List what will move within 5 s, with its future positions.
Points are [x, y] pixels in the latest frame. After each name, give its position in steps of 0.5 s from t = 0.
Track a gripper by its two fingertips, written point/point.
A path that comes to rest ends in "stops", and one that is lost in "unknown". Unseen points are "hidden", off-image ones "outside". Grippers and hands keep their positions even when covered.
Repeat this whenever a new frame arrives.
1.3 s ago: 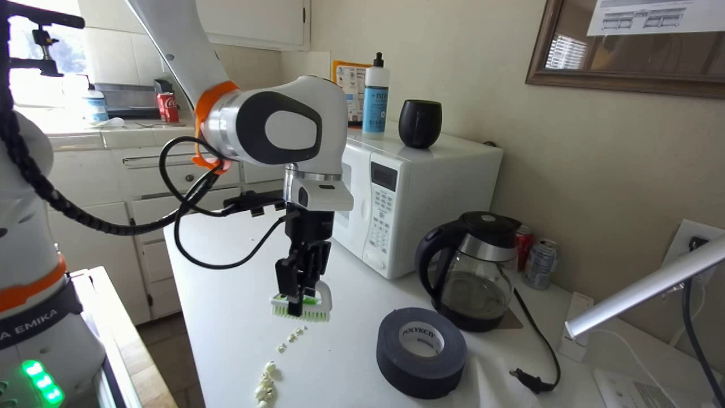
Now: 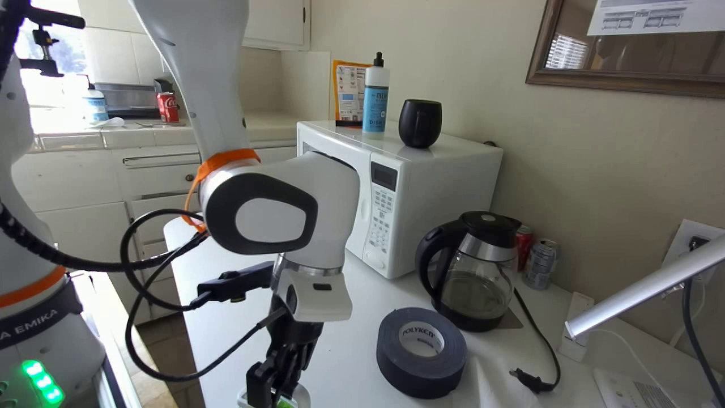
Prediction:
white and green scrub brush: [275, 403] [280, 384] [285, 365] [289, 346] [289, 338] [291, 327] [293, 321] [310, 316] [315, 288] [313, 265] [313, 262]
gripper: outside/[283, 403] outside/[287, 394] [286, 383]/[292, 367] [291, 358]/[293, 345] [292, 352]/[293, 340] [291, 339]/[294, 328] [294, 328]/[297, 318] [304, 334]/[309, 322] [321, 294]/[323, 282] [316, 270]/[317, 259] [313, 271]/[314, 260]

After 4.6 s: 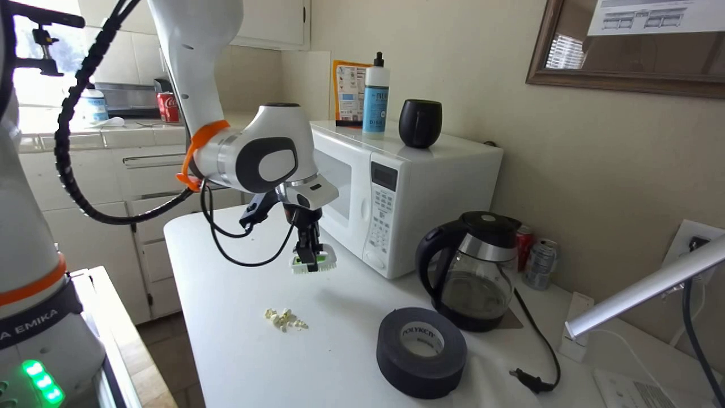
white and green scrub brush: [313, 261] [313, 261] [324, 244] [330, 256] [336, 267] [326, 280] [305, 309] [309, 310] [329, 307] [336, 319] [339, 340]
gripper: [314, 269]/[315, 258] [313, 270]/[315, 259] [320, 252]/[326, 242] [331, 258]/[338, 249] [331, 273]/[340, 265] [320, 283]/[331, 275] [295, 314]/[309, 305] [296, 316]/[310, 307] [322, 311]/[337, 300] [311, 328]/[330, 319] [313, 350]/[335, 342]

